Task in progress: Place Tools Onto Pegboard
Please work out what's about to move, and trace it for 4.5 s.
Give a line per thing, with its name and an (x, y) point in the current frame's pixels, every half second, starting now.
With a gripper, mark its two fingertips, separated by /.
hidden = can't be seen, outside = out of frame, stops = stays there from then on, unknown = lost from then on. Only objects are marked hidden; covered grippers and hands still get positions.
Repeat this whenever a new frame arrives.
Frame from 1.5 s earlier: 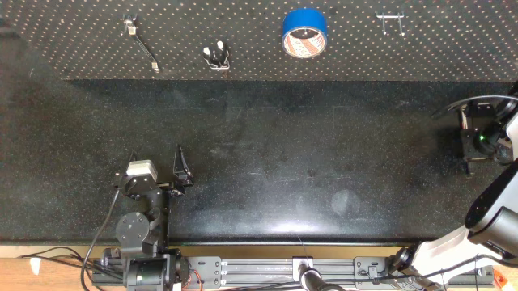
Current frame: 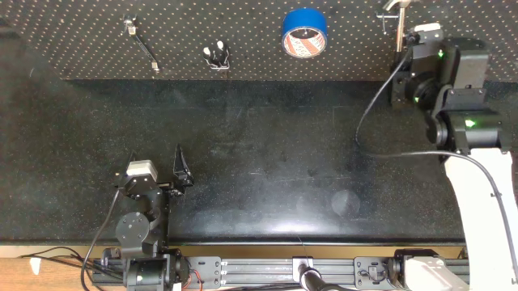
claw hammer with black handle: (399, 40) (395, 41) (390, 42) stops
right gripper: (395, 57)/(404, 57) (390, 57)/(399, 57) (385, 58)/(394, 58) (375, 60)/(405, 59) (371, 79)/(416, 77) (376, 110)/(423, 109) (377, 134)/(423, 135) (377, 143)/(422, 143) stops

